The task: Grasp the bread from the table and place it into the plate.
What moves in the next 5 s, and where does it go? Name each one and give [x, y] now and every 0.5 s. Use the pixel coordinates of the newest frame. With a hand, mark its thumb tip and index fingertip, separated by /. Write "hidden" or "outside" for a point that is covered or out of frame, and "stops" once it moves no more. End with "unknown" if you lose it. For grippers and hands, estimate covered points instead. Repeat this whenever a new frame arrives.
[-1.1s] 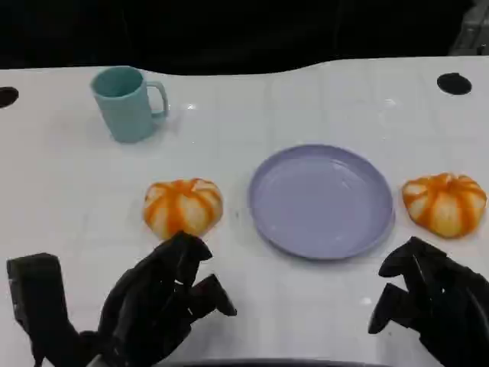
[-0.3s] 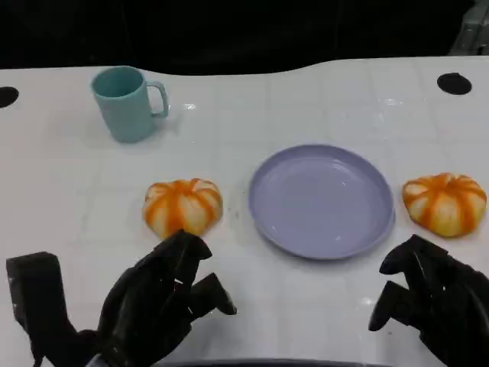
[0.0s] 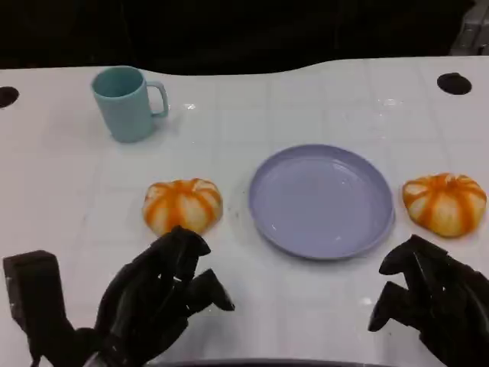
orange striped bread roll: [183, 209] [183, 209] [183, 209] [183, 209] [183, 209] [184, 209] [186, 209] [188, 204] [195, 178] [232, 158] [289, 141]
hand on the left: [232, 308]/[208, 252] [228, 261]/[234, 206] [208, 261]/[219, 168] [187, 258]/[215, 167] [170, 248]/[196, 174] [171, 242]/[199, 176] [173, 235]/[203, 178] [176, 225]/[206, 177] [183, 202]/[207, 160] [221, 184]/[242, 142] [279, 168]/[299, 124]

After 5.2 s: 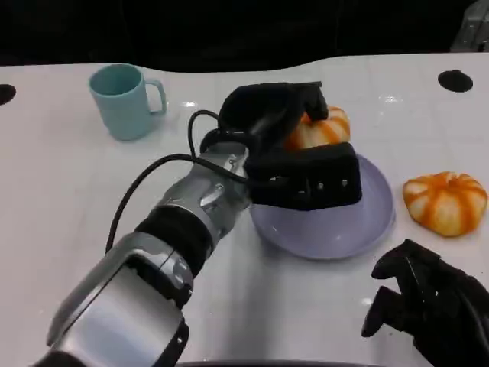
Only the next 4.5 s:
orange striped bread roll: [312, 135] [317, 162] [318, 190] [316, 217] stops
hand on the left: [302, 161]/[322, 117] [308, 189]/[329, 142] [316, 200]/[331, 150] [323, 202]/[330, 145] [337, 180]/[325, 126] [291, 213]/[274, 158] [246, 246]/[224, 191] [226, 270]/[202, 214] [223, 288]/[198, 231] [220, 305]/[195, 249]

